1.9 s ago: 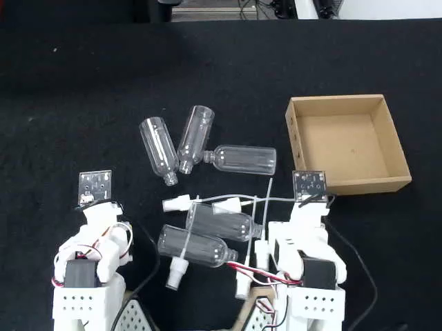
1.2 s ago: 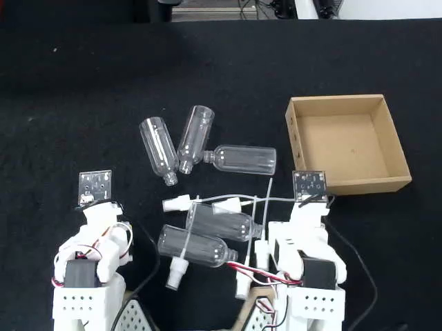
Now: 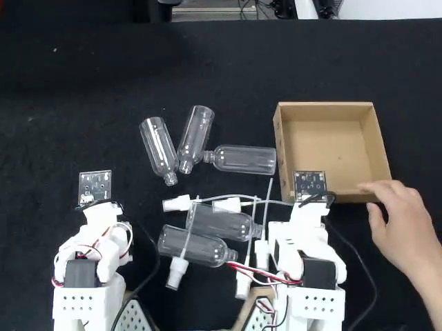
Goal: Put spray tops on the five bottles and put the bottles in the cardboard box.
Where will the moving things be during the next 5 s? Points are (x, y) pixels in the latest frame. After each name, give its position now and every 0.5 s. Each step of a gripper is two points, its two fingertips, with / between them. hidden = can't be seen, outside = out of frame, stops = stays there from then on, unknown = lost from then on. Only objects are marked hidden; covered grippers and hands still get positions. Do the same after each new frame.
clear plastic bottle: (195, 139) (195, 139) (195, 139) (195, 139) (195, 139) (195, 139) hidden hidden (195, 139) (197, 139) (207, 139)
left gripper: (104, 243)/(110, 243) (104, 243)/(110, 243) (104, 243)/(110, 243) (104, 243)/(110, 243) (104, 243)/(110, 243) (104, 243)/(110, 243) (104, 243)/(110, 243) (104, 243)/(110, 243) (98, 244)/(105, 243) (77, 247)/(84, 245) (74, 248)/(81, 246)
right gripper: (289, 231)/(296, 231) (289, 231)/(296, 231) (289, 231)/(296, 231) (289, 180)/(297, 181) (274, 155)/(283, 153) (252, 144)/(263, 138) (214, 145)/(228, 137) (180, 146)/(199, 135) (162, 144)/(189, 131) (146, 148)/(175, 133) (144, 149)/(172, 134)

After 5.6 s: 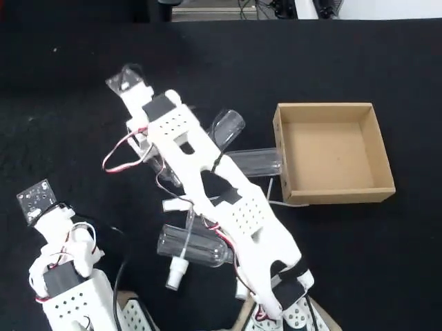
clear plastic bottle: (158, 155) (235, 131) (355, 168) (378, 252) (369, 263) (365, 269) (365, 269) hidden hidden hidden (378, 241)
right gripper: (142, 150)/(167, 135) (219, 121)/(248, 114) (340, 152)/(372, 159) (367, 236)/(396, 246) (361, 243)/(389, 254) (356, 252)/(385, 264) (349, 270)/(378, 279) (347, 270)/(375, 283) (354, 266)/(381, 272) (360, 262)/(388, 262) (366, 259)/(394, 252)

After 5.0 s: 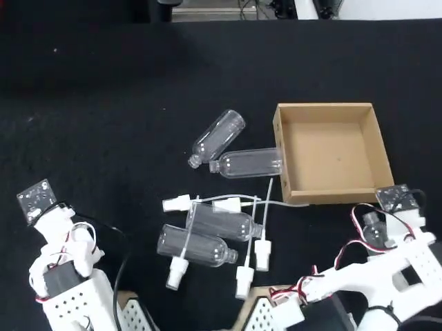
clear plastic bottle: (378, 241) (369, 248) (363, 246) (359, 206) (355, 157) (322, 135) (312, 138) (329, 142) (336, 144) stops
left gripper: (70, 250)/(77, 247) (70, 250)/(77, 247) (70, 250)/(77, 247) (85, 221)/(92, 220) (102, 186)/(110, 187) (109, 193)/(118, 194) (137, 215)/(145, 219) (162, 243)/(170, 250) (173, 252)/(181, 261) (160, 231)/(168, 240) (136, 208)/(149, 218)
right gripper: (366, 259)/(394, 252) (358, 264)/(386, 257) (351, 262)/(379, 255) (345, 216)/(376, 212) (338, 160)/(373, 160) (299, 136)/(342, 136) (287, 137)/(329, 136) (303, 140)/(345, 142) (311, 141)/(352, 145) stops

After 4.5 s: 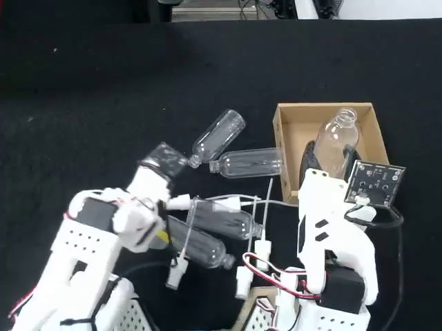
clear plastic bottle: (218, 139) (218, 139) (218, 139) (218, 139) (218, 139) (218, 139) (216, 136) (211, 129) (218, 140) stops
clear plastic bottle: (247, 163) (247, 163) (247, 163) (247, 163) (247, 163) (247, 163) (247, 159) (245, 147) (247, 161) stops
clear plastic bottle: (195, 243) (197, 248) (197, 248) (198, 249) (200, 251) (203, 254) stops
white spray top with tube: (204, 201) (204, 201) (204, 201) (204, 201) (204, 201) (204, 201) (202, 197) (186, 180) (135, 196) (106, 204) (108, 214)
white spray top with tube: (264, 232) (264, 232) (264, 232) (264, 232) (268, 233) (272, 234) stops
left gripper: (160, 231)/(168, 240) (136, 208)/(149, 218) (152, 195)/(166, 208) (173, 190)/(187, 205) (176, 190)/(190, 207) (179, 191)/(193, 209) (180, 192)/(194, 209) (167, 192)/(175, 203) (114, 194)/(121, 208) (86, 209)/(97, 228) (77, 200)/(108, 205)

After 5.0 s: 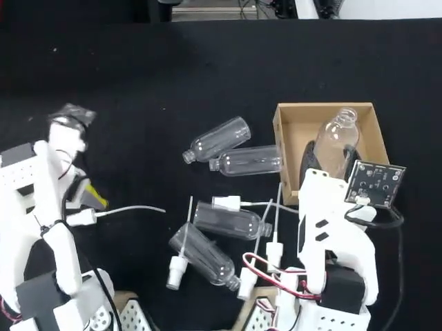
white spray top with tube: (108, 214) (108, 215) (109, 217) (109, 218) (103, 210) (96, 204) (76, 206) (47, 210) hidden hidden hidden
left gripper: (77, 200)/(108, 205) (73, 206)/(96, 207) (69, 213)/(85, 209) (73, 214)/(91, 206) (77, 211)/(99, 200) (75, 209)/(92, 191) (58, 203)/(73, 184) (34, 195)/(50, 181) (35, 208)/(51, 202) (43, 228)/(59, 229) (40, 223)/(56, 225)

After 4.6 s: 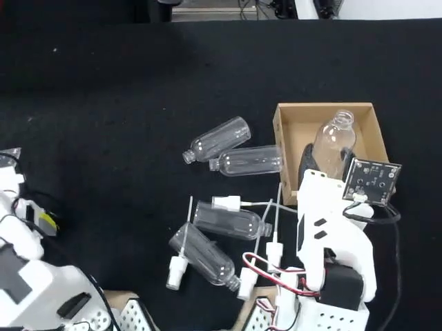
clear plastic bottle: (334, 146) (334, 146) (316, 145) (242, 142) (232, 143) (233, 144) stops
white spray top with tube: hidden hidden hidden (39, 145) (117, 51) (140, 53) (163, 55) (178, 64) (191, 75) (215, 89) (225, 115)
left gripper: (41, 226)/(58, 228) (39, 222)/(55, 224) (31, 202)/(48, 202) (22, 110)/(47, 106) (84, 28)/(123, 19) (109, 29)/(148, 23) (135, 31)/(174, 27) (152, 38)/(191, 38) (166, 47)/(206, 51) (199, 52)/(233, 61) (205, 63)/(245, 81)
right gripper: (309, 144)/(348, 148) (309, 143)/(348, 147) (291, 142)/(332, 143) (217, 140)/(262, 126) (209, 144)/(250, 128) (211, 145)/(250, 129) (212, 145)/(251, 131) (212, 147)/(251, 132) stops

